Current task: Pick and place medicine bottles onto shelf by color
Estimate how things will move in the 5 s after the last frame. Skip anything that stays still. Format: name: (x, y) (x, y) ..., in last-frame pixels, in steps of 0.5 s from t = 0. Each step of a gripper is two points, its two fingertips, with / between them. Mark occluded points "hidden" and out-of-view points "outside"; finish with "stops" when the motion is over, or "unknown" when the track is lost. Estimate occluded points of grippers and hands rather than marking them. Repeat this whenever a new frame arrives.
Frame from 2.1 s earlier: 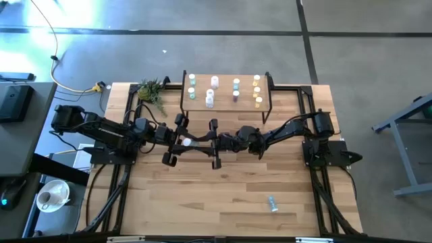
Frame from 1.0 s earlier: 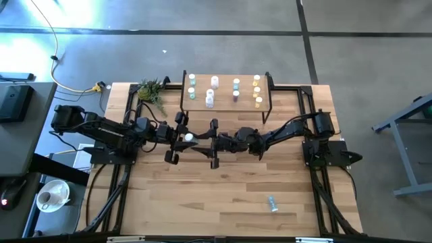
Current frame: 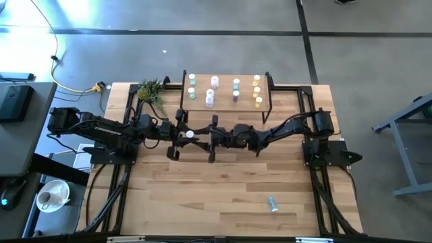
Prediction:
teal bottle with white cap: (190, 136) (190, 136) (189, 136) (189, 135) (189, 134) (189, 133) (189, 132) (189, 129) (189, 122) (189, 116) (189, 115)
robot's left gripper: (200, 134)/(199, 139) (200, 133)/(199, 137) (201, 134)/(199, 143) (195, 133)/(193, 142) (193, 129)/(192, 137) (192, 131)/(192, 135) (193, 130)/(192, 135) (192, 127)/(192, 132) (191, 121)/(192, 125) (189, 113)/(191, 117) (190, 112)/(192, 116)
robot's right gripper: (191, 141)/(191, 132) (189, 139)/(190, 135) (187, 140)/(187, 135) (187, 139)/(187, 135) (187, 139)/(187, 135) (187, 138)/(187, 134) (187, 138)/(188, 132) (191, 138)/(192, 129) (196, 134)/(198, 125) (198, 108)/(200, 98) (200, 111)/(202, 102)

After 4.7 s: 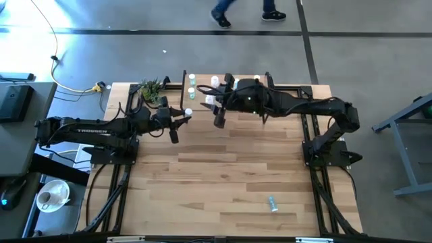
robot's left gripper: (190, 113)/(191, 116) (191, 113)/(192, 117) (192, 117)/(193, 121) (193, 122)/(193, 127) (193, 120)/(193, 125) stops
robot's right gripper: (201, 104)/(203, 95) (195, 115)/(196, 105) (189, 118)/(190, 109) (189, 121)/(189, 113) (189, 123)/(189, 114) stops

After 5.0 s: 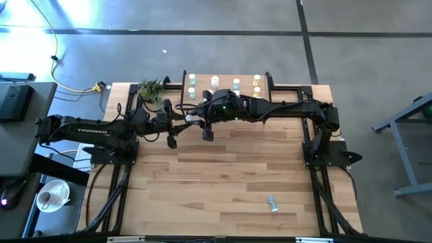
teal bottle with white cap: (190, 119) (190, 119) (190, 116) (193, 105) (195, 89) (195, 87) (192, 100) stops
robot's left gripper: (192, 117)/(193, 122) (189, 112)/(191, 122) (189, 112)/(191, 123) (185, 108)/(188, 119) (178, 106)/(182, 117) stops
robot's right gripper: (188, 123)/(188, 117) (188, 121)/(188, 116) (188, 118)/(189, 113) (192, 107)/(193, 102) (193, 88)/(195, 84) (192, 90)/(194, 85) (191, 103)/(192, 99) stops

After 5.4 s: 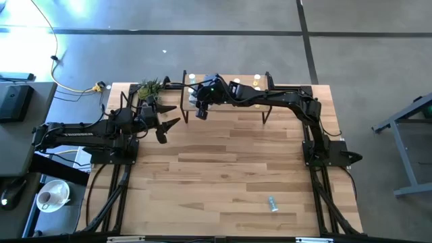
robot's left gripper: (177, 108)/(181, 118) (177, 108)/(181, 118) (177, 108)/(181, 118) (177, 108)/(181, 118) (178, 108)/(182, 119) (179, 97)/(184, 107) (193, 85)/(197, 93) (200, 85)/(203, 93) (199, 90)/(201, 96) (201, 99)/(202, 103) (201, 107)/(201, 107)
robot's right gripper: (190, 102)/(191, 96) (192, 98)/(194, 91) (207, 99)/(209, 93) (206, 92)/(208, 86) (198, 95)/(200, 89) (207, 83)/(210, 77) (222, 79)/(226, 73) (226, 83)/(229, 76) stops

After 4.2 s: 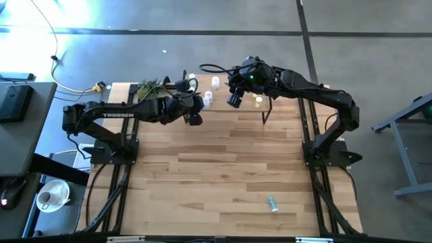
robot's left gripper: (200, 93)/(202, 98) (201, 104)/(201, 106) (201, 106)/(201, 106) (201, 105)/(201, 105) (203, 105)/(203, 105) (207, 105)/(207, 105) (209, 103)/(209, 103) (207, 106)/(207, 106) (204, 94)/(204, 94) (199, 86)/(199, 86) (202, 92)/(202, 92)

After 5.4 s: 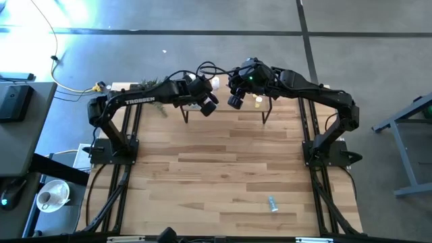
robot's left gripper: (204, 94)/(204, 94) (209, 94)/(209, 94) (210, 93)/(210, 93) (205, 97)/(205, 97) (206, 98)/(206, 98) (208, 100)/(208, 100) (210, 101)/(210, 101) (213, 97)/(213, 97) (216, 118)/(216, 118) (215, 113)/(215, 113) (218, 114)/(218, 114)

